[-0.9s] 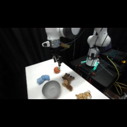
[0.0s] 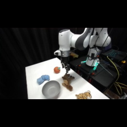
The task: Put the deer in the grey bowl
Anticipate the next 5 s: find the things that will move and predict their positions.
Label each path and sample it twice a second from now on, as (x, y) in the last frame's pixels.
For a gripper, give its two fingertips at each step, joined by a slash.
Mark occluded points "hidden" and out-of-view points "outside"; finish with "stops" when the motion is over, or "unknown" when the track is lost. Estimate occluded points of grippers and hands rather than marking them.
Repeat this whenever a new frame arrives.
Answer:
brown plush deer: (68, 82) (68, 82) (68, 82) (67, 81) (66, 78) (65, 71) (59, 69) (53, 79) (50, 88) (50, 90) (49, 92)
gripper: (63, 68)/(67, 72) (66, 72)/(69, 77) (65, 76)/(67, 82) (65, 80)/(66, 81) (65, 78)/(65, 79) (64, 69)/(64, 69) (58, 65)/(59, 66) (52, 76)/(52, 77) (49, 84)/(49, 86) (47, 80)/(48, 86) (45, 68)/(46, 76)

